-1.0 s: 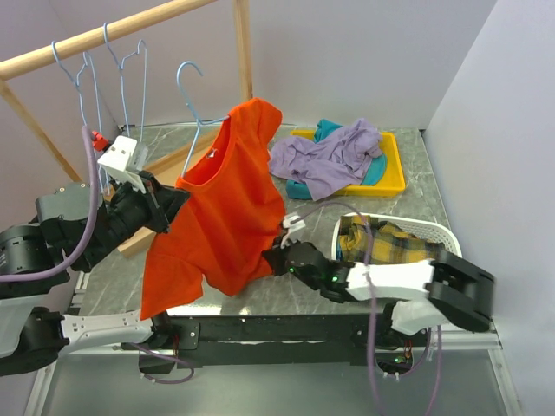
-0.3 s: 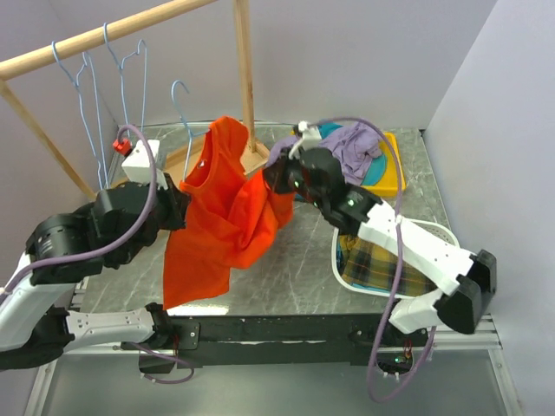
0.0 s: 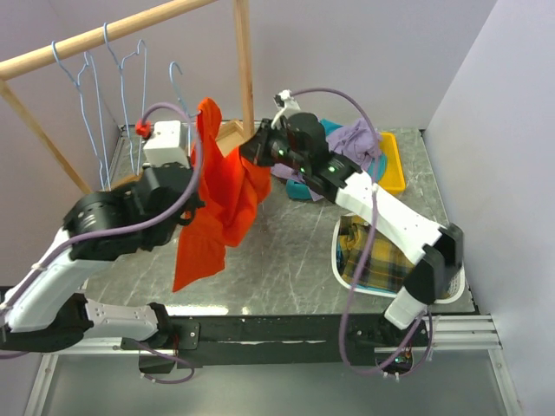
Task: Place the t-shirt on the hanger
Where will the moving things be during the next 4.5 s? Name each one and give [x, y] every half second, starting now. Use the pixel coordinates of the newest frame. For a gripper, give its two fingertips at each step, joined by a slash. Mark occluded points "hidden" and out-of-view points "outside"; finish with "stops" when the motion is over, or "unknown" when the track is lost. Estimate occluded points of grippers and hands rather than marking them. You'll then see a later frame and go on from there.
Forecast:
orange t-shirt: [217, 196] [217, 165] [222, 129] [210, 108] [216, 105] [222, 109] stops
light blue wire hanger: [188, 135] [200, 106] [202, 66] [196, 51] [209, 47] [217, 51] stops
robot's left gripper: [195, 178]/[195, 178] [214, 149]/[214, 149] [217, 114]/[217, 114] [210, 87]/[210, 87] [223, 83]/[223, 83] [218, 88]/[234, 86] [203, 89]/[240, 85] [216, 107]/[253, 105] [253, 176]/[288, 184] [249, 236]/[279, 246]
robot's right gripper: [239, 149]/[239, 149] [218, 126]/[218, 126] [220, 122]/[220, 122] [218, 128]/[218, 128] [223, 131]/[224, 132] [222, 123]/[232, 134] [229, 125]/[241, 136] [251, 136]/[265, 148] [314, 178]/[334, 188] [329, 224]/[351, 235]

